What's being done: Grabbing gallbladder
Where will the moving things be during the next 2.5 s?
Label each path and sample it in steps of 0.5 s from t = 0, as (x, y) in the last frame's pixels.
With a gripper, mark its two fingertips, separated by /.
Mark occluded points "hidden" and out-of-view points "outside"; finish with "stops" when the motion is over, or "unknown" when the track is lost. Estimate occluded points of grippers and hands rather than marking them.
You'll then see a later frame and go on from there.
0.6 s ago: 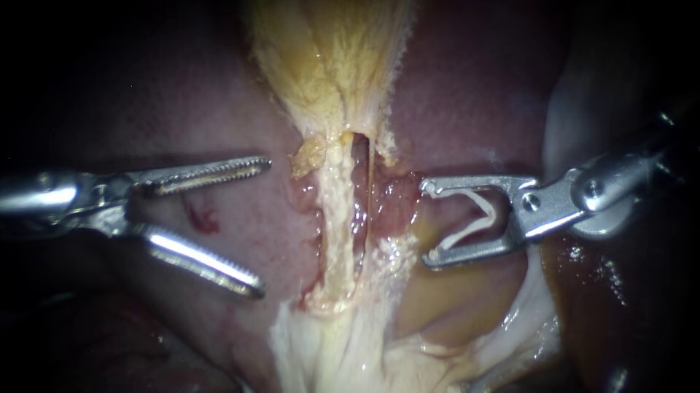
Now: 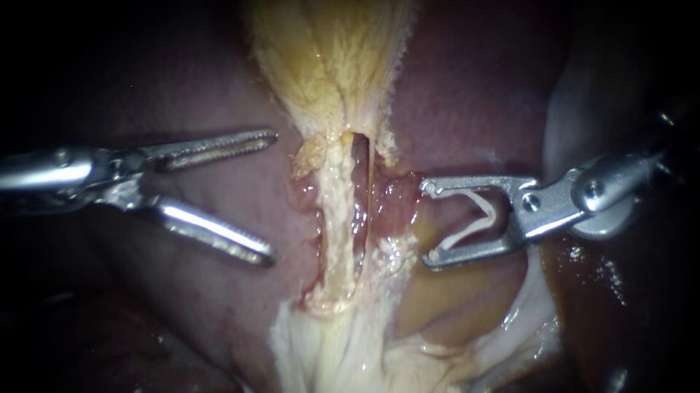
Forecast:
left gripper: (277, 135)/(273, 260) (308, 120)/(314, 215) (326, 148)/(328, 179) (309, 142)/(308, 159) (283, 124)/(282, 142) (262, 110)/(260, 129)

